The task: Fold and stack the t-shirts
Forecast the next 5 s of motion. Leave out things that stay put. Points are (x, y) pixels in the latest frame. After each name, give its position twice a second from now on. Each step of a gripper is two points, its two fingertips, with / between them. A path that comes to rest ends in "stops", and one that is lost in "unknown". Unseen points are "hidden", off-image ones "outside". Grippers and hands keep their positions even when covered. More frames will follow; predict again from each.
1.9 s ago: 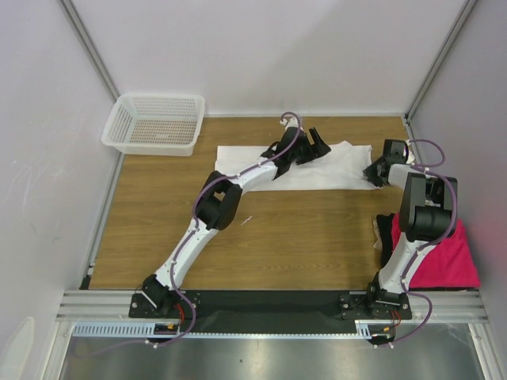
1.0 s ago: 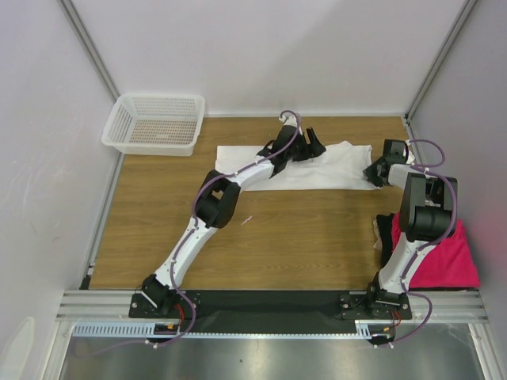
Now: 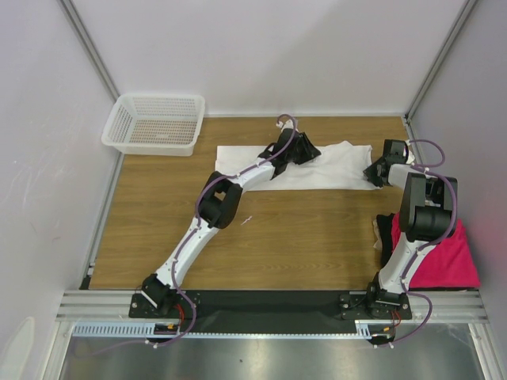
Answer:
white t-shirt: (296, 168) (296, 168) (296, 168) (296, 168) (296, 168) (297, 167) (298, 166) (290, 178) (274, 201) (266, 202) (262, 203)
robot's left gripper: (314, 156)/(319, 153) (314, 153)/(314, 153) (307, 152)/(315, 148) (276, 119)/(297, 121) (242, 165)/(260, 172) (237, 172)/(256, 176) (237, 187)/(256, 185) (262, 225)/(283, 225) (280, 255)/(301, 260) (284, 258)/(305, 264) (273, 257)/(296, 263)
robot's right gripper: (367, 175)/(370, 178) (367, 175)/(370, 178) (367, 175)/(370, 178) (362, 145)/(375, 157) (347, 157)/(362, 170) (341, 162)/(356, 174) (340, 153)/(354, 164) (316, 141)/(331, 150) (280, 137)/(296, 142) (262, 139)/(278, 144) (259, 140)/(277, 144)

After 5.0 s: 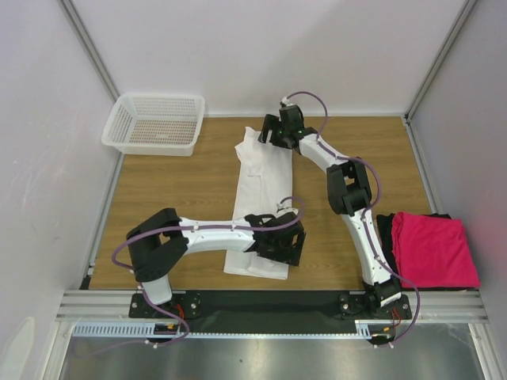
white t-shirt: (262, 203) (262, 203) (262, 203) (262, 203) (262, 203) (262, 203) (265, 204) (265, 204) (265, 201) (265, 191) (265, 180)
robot's left gripper: (275, 258)/(297, 263) (247, 205)/(271, 206) (208, 234)/(230, 230) (210, 262)/(227, 255) (214, 266)/(231, 260) (215, 272)/(231, 266) (221, 274)/(233, 269) (228, 272)/(229, 271) (228, 266)/(228, 266) (230, 229)/(230, 229) (237, 196)/(237, 196)
robot's right gripper: (259, 140)/(277, 144) (274, 94)/(297, 99) (292, 210)/(316, 217) (283, 265)/(303, 270) (278, 271)/(289, 273) (284, 277)/(285, 277) (293, 280)/(293, 280) (293, 279)/(293, 279) (292, 273)/(292, 273) (293, 234)/(293, 234) (296, 194)/(296, 194)

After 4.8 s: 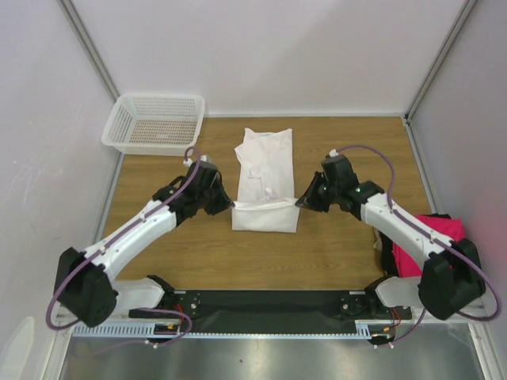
robot's left gripper: (233, 204)/(233, 204) (238, 187)/(238, 187) (240, 178)/(240, 178) (240, 183)/(240, 183) (236, 178)/(236, 178) (237, 170)/(241, 167) (232, 152)/(246, 145) (247, 173)/(256, 169) (252, 170)/(260, 165) (246, 161)/(255, 157) (251, 159)/(260, 157)
robot's right gripper: (297, 204)/(297, 204) (293, 182)/(293, 182) (296, 173)/(296, 173) (296, 181)/(296, 181) (295, 176)/(295, 176) (289, 167)/(297, 169) (282, 156)/(291, 159) (278, 172)/(283, 174) (281, 173)/(285, 174) (283, 167)/(287, 168) (285, 164)/(289, 166)

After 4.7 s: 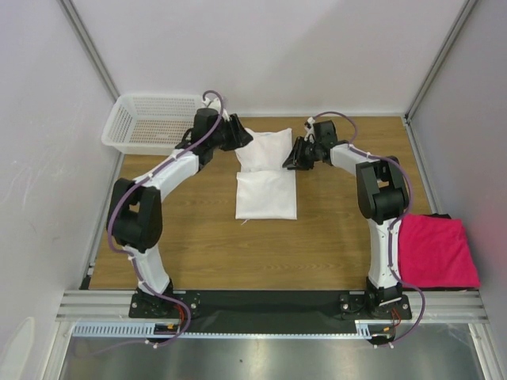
white t-shirt: (266, 174) (266, 174) (266, 174) (266, 174) (266, 174) (266, 174) (266, 174) (266, 174) (266, 179) (265, 197) (263, 210)
robot's left gripper: (242, 141)/(252, 139) (254, 176)/(262, 174) (254, 174)/(262, 171) (252, 172)/(260, 169) (237, 150)/(254, 147) (225, 215)/(242, 209) (228, 220)/(242, 214) (235, 217)/(240, 214) (238, 216)/(238, 216) (231, 244)/(231, 244) (222, 244)/(222, 244)
robot's right gripper: (284, 166)/(288, 168) (286, 163)/(290, 164) (288, 169)/(292, 170) (289, 170)/(294, 171) (294, 167)/(307, 171) (292, 213)/(307, 218) (291, 217)/(302, 220) (292, 216)/(298, 219) (294, 219)/(294, 219) (301, 248)/(301, 248) (304, 248)/(304, 248)

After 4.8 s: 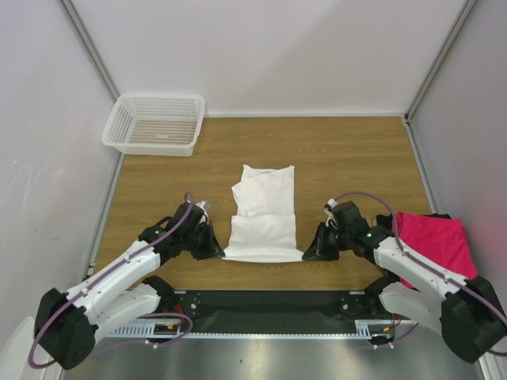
white t-shirt: (264, 215) (262, 200) (264, 190) (264, 180) (262, 178) (261, 174) (262, 172) stops
robot's left gripper: (223, 254)/(223, 254) (224, 211)/(224, 211) (227, 186)/(227, 186) (229, 173)/(229, 173) (226, 172)/(226, 172) (226, 163)/(226, 163) (231, 158)/(231, 158) (220, 148)/(237, 140) (244, 148)/(255, 138) (246, 153)/(257, 143) (241, 148)/(251, 137)
robot's right gripper: (304, 257)/(304, 257) (304, 214)/(304, 214) (303, 187)/(303, 187) (302, 167)/(302, 167) (298, 161)/(298, 161) (292, 153)/(292, 153) (289, 149)/(289, 149) (284, 136)/(296, 140) (276, 136)/(285, 143) (271, 142)/(279, 149) (272, 134)/(280, 141)

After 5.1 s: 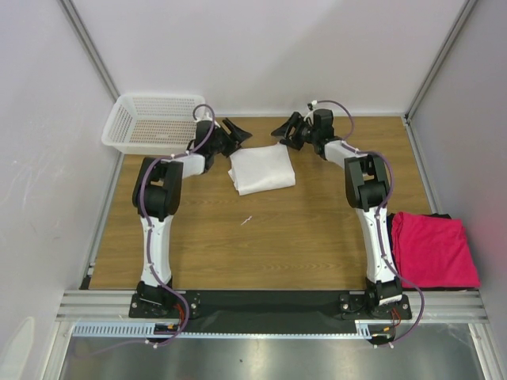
white t-shirt: (262, 169) (262, 169) (262, 169) (262, 169) (261, 168) (278, 184) (328, 197) (369, 205) (388, 221) (397, 233) (414, 235)
robot's left gripper: (241, 145)/(251, 135) (226, 121)/(243, 113) (222, 167)/(242, 160) (218, 179)/(238, 172) (210, 181)/(231, 173) (194, 182)/(216, 175) (190, 180)/(212, 173) (183, 189)/(207, 182) (185, 190)/(208, 183) (192, 179)/(214, 173) (195, 170)/(217, 163)
robot's right gripper: (272, 134)/(280, 141) (280, 116)/(297, 123) (284, 155)/(302, 160) (277, 164)/(294, 168) (280, 172)/(282, 172) (292, 182)/(292, 182) (346, 198)/(346, 198) (394, 199)/(394, 199) (404, 224)/(404, 224) (422, 230)/(422, 230) (445, 228)/(445, 228)

